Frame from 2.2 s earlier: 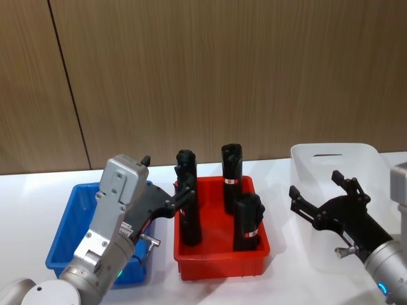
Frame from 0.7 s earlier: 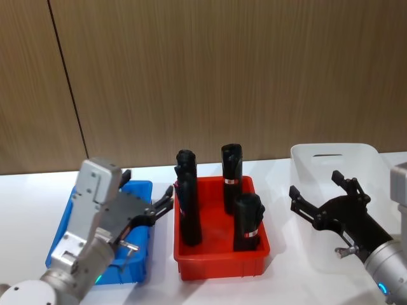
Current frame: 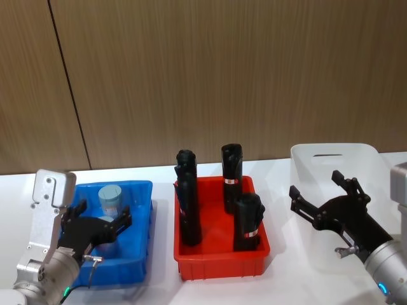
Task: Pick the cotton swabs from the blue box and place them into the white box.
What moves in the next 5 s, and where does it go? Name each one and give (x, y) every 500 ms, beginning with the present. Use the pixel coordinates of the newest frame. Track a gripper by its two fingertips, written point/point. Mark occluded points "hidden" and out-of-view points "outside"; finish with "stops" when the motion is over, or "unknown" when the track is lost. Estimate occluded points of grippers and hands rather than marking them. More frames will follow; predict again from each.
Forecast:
cotton swab jar with blue lid: (104, 237) (104, 237) (104, 237) (104, 237) (104, 237) (104, 237) (105, 234) (108, 222) (121, 206) (142, 203) (165, 211)
robot's left gripper: (84, 207)/(125, 213) (75, 223)/(115, 225) (73, 235)/(112, 236) (77, 238)/(114, 238) (81, 235)/(117, 237) (85, 231)/(119, 234) (92, 230)/(115, 232) (95, 214)/(118, 218) (108, 194)/(131, 202) (131, 189)/(153, 202) (156, 194)/(174, 211)

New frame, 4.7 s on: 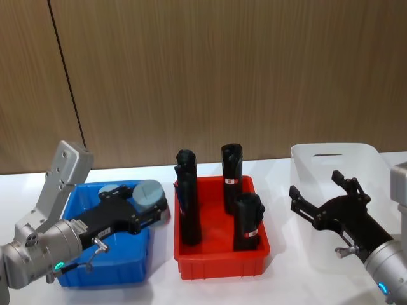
cotton swab jar with blue lid: (151, 204) (175, 216) (186, 230) (187, 233) (188, 235) stops
robot's left gripper: (142, 191)/(163, 205) (166, 199)/(183, 218) (180, 212)/(192, 234) (183, 217)/(195, 239) stops
robot's right gripper: (292, 188)/(333, 173) (292, 188)/(333, 173) (292, 188)/(333, 173) (291, 189)/(332, 173) (279, 200)/(316, 179) (260, 223)/(291, 193) (237, 251)/(262, 214) (217, 264)/(239, 225) (200, 264)/(222, 224) (184, 267)/(205, 225) (172, 263)/(193, 222)

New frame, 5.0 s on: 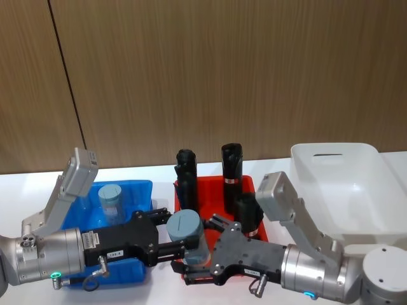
cotton swab jar with blue lid: (189, 238) (189, 238) (189, 238) (190, 238) (191, 240) (190, 241) (190, 242) (196, 238) (209, 227) (223, 217) (265, 197)
robot's right gripper: (172, 263)/(193, 222) (163, 264)/(185, 222) (163, 262)/(184, 222) (169, 254)/(184, 224) (172, 253)/(186, 226) (171, 256)/(185, 228) (171, 257)/(185, 229) (179, 250)/(194, 224) (186, 239)/(202, 215) (208, 224)/(224, 202) (250, 202)/(268, 183)

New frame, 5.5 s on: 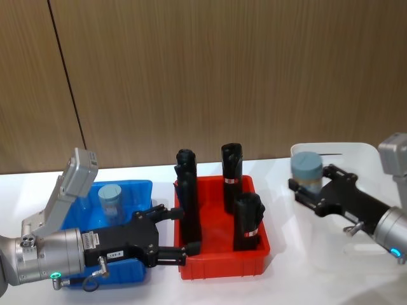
cotton swab jar with blue lid: (307, 177) (332, 170) (350, 217) (356, 236) (357, 240) (357, 240) hidden hidden hidden hidden hidden
robot's left gripper: (180, 214)/(197, 248) (180, 214)/(197, 248) (180, 214)/(197, 248) (180, 214)/(198, 247) (180, 206)/(203, 238) (177, 197)/(205, 226) (172, 186)/(203, 213) (163, 176)/(199, 200) (152, 166)/(192, 186) (147, 162)/(188, 181) (147, 162)/(188, 181)
robot's right gripper: (292, 179)/(312, 164) (317, 170)/(338, 158) (331, 170)/(358, 158) (332, 171)/(365, 157) (319, 177)/(352, 162) (306, 182)/(342, 168) (296, 186)/(335, 171) (292, 188)/(333, 173) stops

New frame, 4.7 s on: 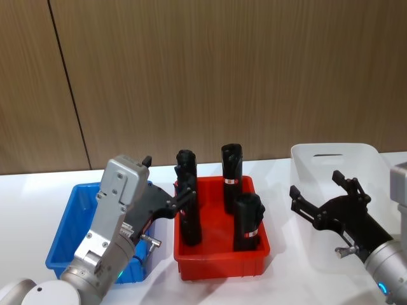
black roll with red label: (247, 222) (247, 222) (247, 222) (247, 222) (247, 222) (247, 222) (248, 221) (247, 215) (248, 201) (267, 164) (300, 143)
robot's right gripper: (292, 188)/(333, 173) (285, 194)/(324, 177) (266, 211)/(302, 192) (255, 215)/(288, 195) (245, 216)/(275, 196) (234, 215)/(263, 196) (232, 211)/(256, 195) (235, 203)/(250, 194) (236, 180)/(249, 173) (261, 139)/(274, 132) (299, 115)/(313, 109)

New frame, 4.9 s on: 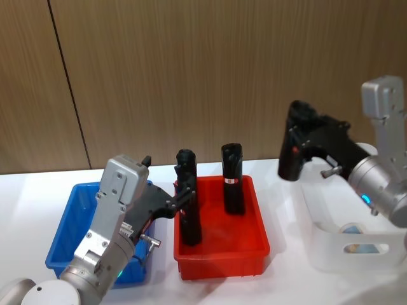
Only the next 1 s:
black roll with red label: (296, 140) (315, 153) (334, 165)
robot's right gripper: (291, 117)/(305, 111) (320, 119)/(334, 114) (333, 141)/(346, 137)

